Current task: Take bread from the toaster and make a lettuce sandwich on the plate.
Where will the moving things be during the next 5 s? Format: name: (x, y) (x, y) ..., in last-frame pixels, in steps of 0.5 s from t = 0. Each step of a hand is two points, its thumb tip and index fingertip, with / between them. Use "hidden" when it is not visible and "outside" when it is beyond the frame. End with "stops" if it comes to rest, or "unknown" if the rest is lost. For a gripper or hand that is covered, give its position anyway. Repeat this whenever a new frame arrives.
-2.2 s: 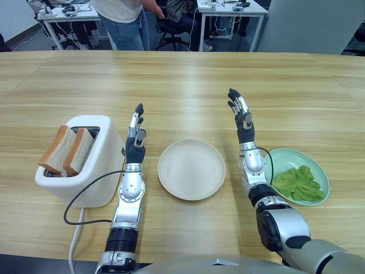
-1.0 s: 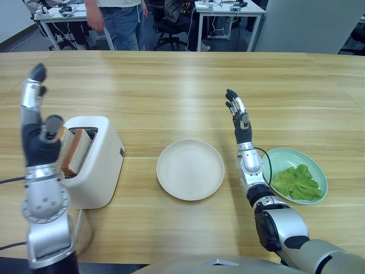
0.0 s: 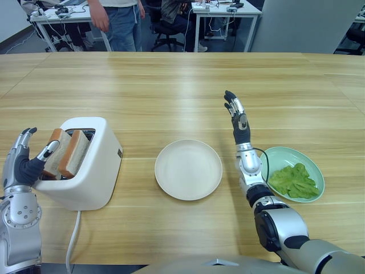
slice of white bread: (58, 156) (60, 157) (61, 158) (61, 160) (61, 157) (55, 144) (50, 130) (61, 115) (139, 91) (181, 136) (193, 163)
slice of white bread: (78, 158) (78, 158) (77, 158) (74, 161) (76, 161) (80, 159) (84, 158) (87, 157) stops
white toaster: (78, 163) (78, 163) (78, 164) (78, 166) (79, 165) (82, 164) (84, 163) stops
left robot hand: (56, 143)/(35, 129) (64, 145)/(44, 133) (68, 148)/(50, 138) (61, 152)/(51, 143) (61, 149)/(51, 140) (52, 136)/(41, 125) (43, 123)/(30, 110) (51, 108)/(39, 93) (131, 82)/(125, 64) (180, 122)/(183, 112) (194, 148)/(197, 140)

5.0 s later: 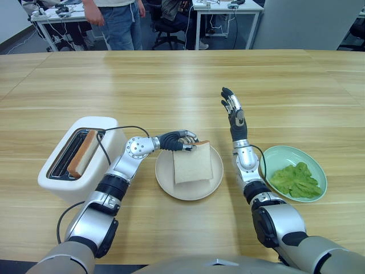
slice of white bread: (193, 163) (191, 170) (190, 170) stops
left robot hand: (194, 148)/(197, 140) (194, 155)/(198, 148) (194, 155)/(198, 148) (194, 153)/(198, 146) (197, 149)/(203, 141) (194, 141)/(199, 125) (193, 126)/(195, 97) (175, 116)/(174, 84) (152, 112)/(147, 82) (154, 114)/(150, 86) (160, 119)/(156, 91)
right robot hand: (240, 112)/(223, 88) (239, 113)/(222, 88) (238, 113)/(221, 88) (238, 113)/(221, 88) (238, 114)/(221, 89) (238, 114)/(221, 89) (243, 115)/(226, 86) (268, 132)/(258, 100) (296, 161)/(296, 127) (298, 187)/(296, 156) (296, 190)/(294, 160)

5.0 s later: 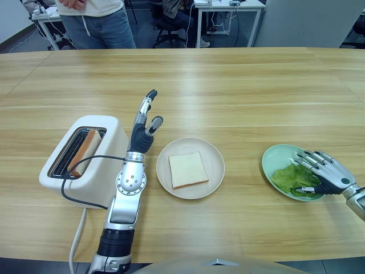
green lettuce leaf: (295, 182) (295, 179) (296, 175) (295, 166) (286, 149) (253, 139) (213, 151) (192, 160) (188, 163) (191, 166) (193, 168)
mint green plate: (295, 173) (294, 171) (296, 168) stops
left robot hand: (160, 119)/(156, 91) (164, 120)/(159, 92) (166, 121)/(161, 95) (168, 123)/(163, 97) (169, 123)/(163, 97) (165, 122)/(158, 96) (165, 121)/(157, 96) (167, 122)/(160, 98) (169, 124)/(162, 100) stops
right robot hand: (296, 190)/(294, 160) (291, 189)/(293, 163) (296, 182)/(296, 165) (300, 170)/(298, 159) (294, 152)/(288, 140) (259, 142)/(252, 130) (220, 150)/(211, 140) (199, 157)/(190, 149) (196, 161)/(185, 152) (199, 165)/(187, 155) (201, 171)/(187, 157)

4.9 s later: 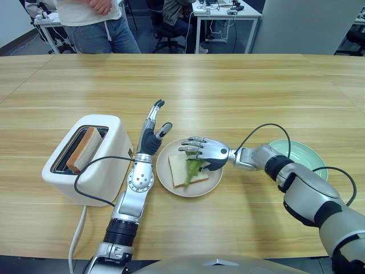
slice of white bread: (87, 157) (87, 157) (87, 157) (87, 157) (87, 157) (87, 157) (88, 155) (87, 153) (89, 140) (96, 103) (112, 81)
left robot hand: (170, 124)/(163, 101) (173, 126)/(166, 102) (175, 128)/(169, 104) (171, 123)/(162, 89) (144, 132)/(128, 99) (105, 153)/(80, 133) (97, 158)/(72, 143) (86, 155)/(73, 144) (88, 140)/(75, 128) (93, 103)/(79, 86) (107, 80)/(93, 61)
right robot hand: (201, 169)/(188, 158) (200, 178)/(182, 155) (198, 169)/(181, 139) (213, 133)/(208, 101) (235, 112)/(237, 79) (254, 108)/(256, 74) (256, 107)/(259, 74) (252, 111)/(254, 78) (249, 113)/(250, 82) stops

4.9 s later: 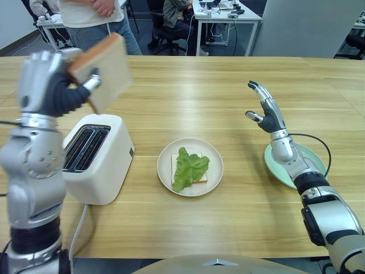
slice of white bread: (102, 73) (154, 112) (196, 144) (192, 154) (191, 158) (191, 158) (190, 158) (190, 160) (191, 160) (193, 161) (194, 162)
left robot hand: (97, 74)/(82, 53) (149, 105)/(140, 91) (190, 131)/(188, 123) (187, 141)/(185, 134) (187, 145)/(186, 138) (186, 145)/(184, 138) (185, 147)/(183, 139) (185, 148)/(183, 140) (184, 150)/(182, 141) (184, 144)/(187, 142) (183, 129)/(185, 125)
right robot hand: (247, 114)/(249, 84) (250, 113)/(252, 83) (252, 113)/(254, 83) (246, 134)/(235, 98) (241, 157)/(219, 121) (227, 187)/(195, 156) (219, 192)/(188, 165) (212, 192)/(185, 166) (209, 193)/(185, 169) (209, 191)/(186, 169) (211, 189)/(188, 169)

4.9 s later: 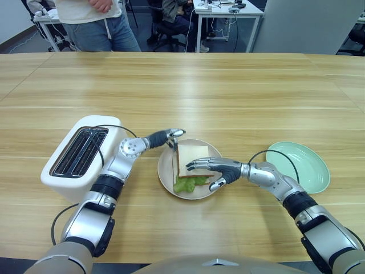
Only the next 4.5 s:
slice of white bread: (190, 171) (190, 171) (190, 171) (190, 171) (190, 171) (190, 171) (189, 168) (188, 153) (188, 146) (188, 145)
slice of white bread: (194, 162) (194, 162) (193, 160) (193, 160) (193, 160) (193, 160) (191, 158) (190, 142) (190, 135) (190, 134)
green lettuce leaf: (190, 174) (189, 174) (190, 174) (190, 174) (190, 174) (190, 174) (189, 171) (188, 154) (188, 146) (188, 145)
round beige plate: (191, 170) (191, 170) (191, 170) (191, 170) (191, 170) (191, 170) (190, 167) (189, 151) (189, 143) (189, 142)
left robot hand: (182, 133)/(185, 132) (186, 115)/(181, 96) (179, 96)/(172, 74) (159, 97)/(154, 79) (161, 154)/(165, 146) (165, 232)/(172, 227) (179, 215)/(184, 211) (185, 187)/(187, 182) (185, 177)/(187, 172) (175, 140)/(170, 121)
right robot hand: (210, 189)/(188, 169) (211, 191)/(188, 171) (216, 165)/(190, 137) (236, 126)/(219, 106) (232, 148)/(227, 143) (218, 214)/(212, 212) (209, 211)/(204, 207) (202, 185)/(198, 182) (201, 172)/(197, 167) (239, 133)/(211, 116)

